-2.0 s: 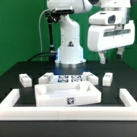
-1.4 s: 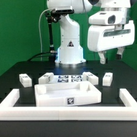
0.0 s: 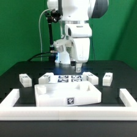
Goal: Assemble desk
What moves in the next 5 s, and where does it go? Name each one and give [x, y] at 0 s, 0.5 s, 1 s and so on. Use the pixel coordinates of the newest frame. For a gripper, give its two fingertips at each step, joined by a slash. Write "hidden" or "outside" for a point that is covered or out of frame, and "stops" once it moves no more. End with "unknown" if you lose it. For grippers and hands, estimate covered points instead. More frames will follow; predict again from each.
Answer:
white desk top: [67, 94] [67, 94] [67, 94] [68, 94] [68, 94] [70, 95] [79, 98] [92, 101] stops
white robot gripper: [78, 72]/[73, 66] [72, 79]/[67, 72] [65, 86]/[61, 79] [60, 90]/[57, 84] [59, 88]/[58, 85] [62, 88]/[62, 86] [72, 92]/[72, 89] [85, 95]/[85, 93] [85, 96]/[85, 92] [85, 97]/[85, 88] [86, 91]/[89, 81]

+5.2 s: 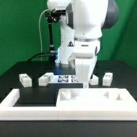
white desk leg: [108, 79] [108, 79] [108, 79] [108, 79] [108, 79] [108, 79] [108, 79] [108, 79] [108, 79] [109, 79] [109, 73]
white robot gripper: [86, 89]/[90, 79] [96, 79]/[106, 70] [96, 74]/[115, 71] [97, 73]/[119, 72] [99, 74]/[119, 73] [98, 75]/[118, 75] [99, 77]/[119, 77] [101, 80]/[120, 80] [101, 82]/[120, 82] [105, 82]/[114, 82] [104, 74]/[114, 74]

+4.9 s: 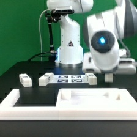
white desk leg: [109, 76] [109, 62] [110, 56] [111, 58] [114, 55] [113, 58] [117, 61] [123, 72] [123, 78] [123, 74] [123, 67]
white robot gripper: [104, 77]/[114, 77] [104, 63]/[115, 63] [104, 57]/[117, 55] [105, 57]/[118, 55] [107, 54]/[121, 51] [105, 56]/[119, 53] [111, 58]/[124, 56] [116, 69]/[129, 67] [116, 76]/[129, 74] [116, 72]/[129, 70] [116, 65]/[129, 63]

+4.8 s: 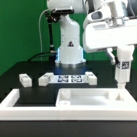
white desk leg: [124, 66] [122, 68] [119, 77] [122, 80] [123, 82] [124, 84] [124, 84] [124, 84] [124, 84] [125, 84] [123, 85]
white robot gripper: [116, 64]/[130, 62] [115, 65]/[128, 64] [112, 75]/[125, 73] [114, 77]/[128, 76] [115, 80]/[129, 78] [114, 82]/[132, 80] [110, 83]/[135, 79] [108, 77]/[135, 72] [106, 72]/[134, 68] [111, 77]/[136, 73] [116, 76]/[131, 73]

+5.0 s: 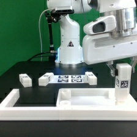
white desk leg: [123, 85] [121, 85] [120, 85] [122, 84] [123, 84] [123, 84] [121, 85] [121, 85] [122, 85] [119, 85] [119, 85]
white robot gripper: [116, 76]/[131, 73] [113, 75]/[129, 75] [115, 73]/[125, 76] [120, 72]/[128, 77] [117, 73]/[134, 76] [109, 75]/[136, 74] [112, 76]/[129, 75] [115, 74]/[125, 76] [118, 73]/[123, 77] [114, 73]/[130, 78] [110, 76]/[135, 77]

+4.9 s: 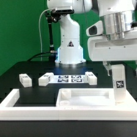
white desk leg: [119, 85] [120, 85] [122, 85] [124, 85] [123, 86] [122, 86] stops
white robot gripper: [110, 76]/[135, 77] [110, 76]/[134, 75] [114, 75]/[131, 76] [121, 73]/[128, 77] [118, 74]/[131, 78] [112, 75]/[135, 77] [111, 76]/[134, 76] [114, 75]/[130, 77] [119, 74]/[128, 78] [118, 75]/[131, 78] [117, 77]/[135, 78]

